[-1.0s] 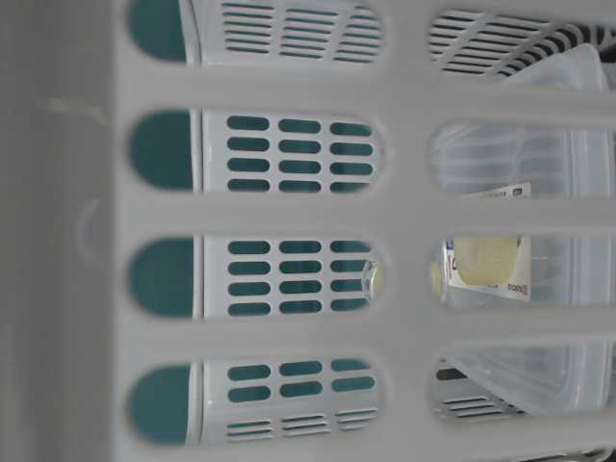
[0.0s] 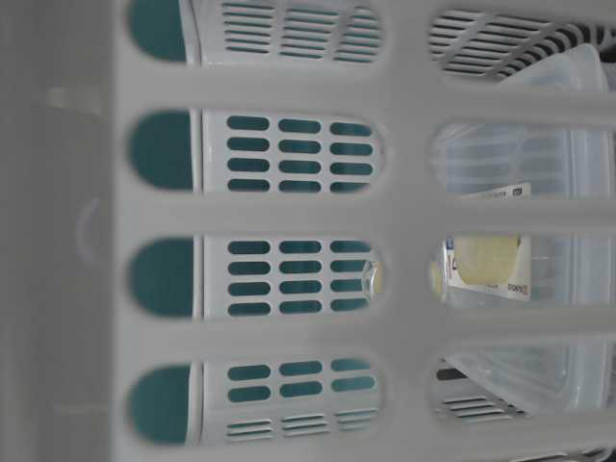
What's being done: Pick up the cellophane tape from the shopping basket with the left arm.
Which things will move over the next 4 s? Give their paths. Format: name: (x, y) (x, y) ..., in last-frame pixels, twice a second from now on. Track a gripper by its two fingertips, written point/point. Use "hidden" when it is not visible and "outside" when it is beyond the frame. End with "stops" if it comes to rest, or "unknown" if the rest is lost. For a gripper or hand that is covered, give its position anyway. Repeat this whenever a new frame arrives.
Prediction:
yellowish cellophane tape roll: (486, 255) (486, 255) (487, 256) (488, 258) (463, 261) (164, 263) hidden hidden hidden
black robot gripper: outside outside (419, 266)/(403, 244) (517, 263)/(500, 238) (499, 255)/(481, 234) outside outside outside outside

